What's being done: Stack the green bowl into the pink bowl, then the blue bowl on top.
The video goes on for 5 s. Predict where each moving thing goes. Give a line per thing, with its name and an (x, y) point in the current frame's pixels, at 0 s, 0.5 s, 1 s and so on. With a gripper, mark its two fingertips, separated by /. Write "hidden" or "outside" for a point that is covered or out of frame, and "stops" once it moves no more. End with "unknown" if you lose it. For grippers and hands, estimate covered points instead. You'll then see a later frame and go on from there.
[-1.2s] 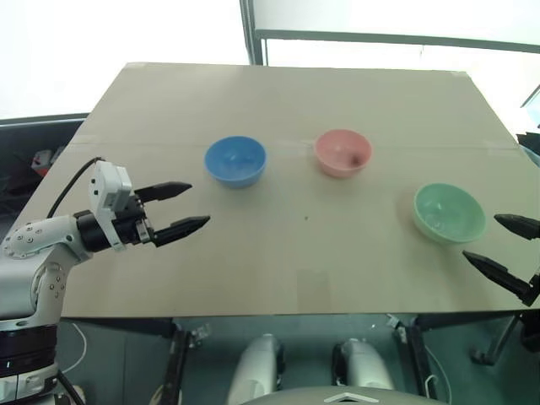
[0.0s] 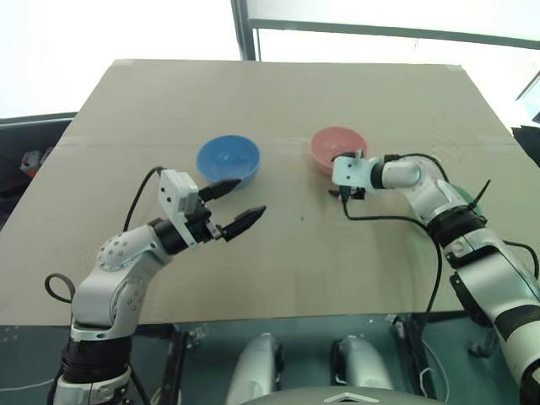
pink bowl: (338, 151) (338, 164) (338, 193) (340, 199) (334, 202) stops
green bowl: (448, 213) (448, 213) (448, 213) (448, 213) (448, 209) (378, 199) (336, 193) stops
blue bowl: (233, 160) (233, 160) (233, 160) (233, 160) (233, 160) (233, 160) (233, 160) (231, 157) (238, 150) (307, 142) (350, 165)
left gripper: (241, 180)/(267, 207) (236, 182)/(263, 209) (245, 192)/(269, 223) (262, 199)/(278, 236) (269, 195)/(283, 233) (250, 181)/(272, 209) (236, 172)/(261, 192) (229, 167)/(252, 185) (238, 159)/(259, 176) (304, 163)/(316, 177) (350, 174)/(349, 195)
right gripper: (332, 159)/(328, 192) (342, 183)/(336, 197) (348, 206)/(340, 223) (385, 203)/(374, 226) (431, 220)/(419, 230) (364, 203)/(355, 220) (329, 178)/(317, 205) (341, 155)/(321, 191) (361, 157)/(338, 191) (420, 179)/(388, 206) (462, 210)/(423, 235)

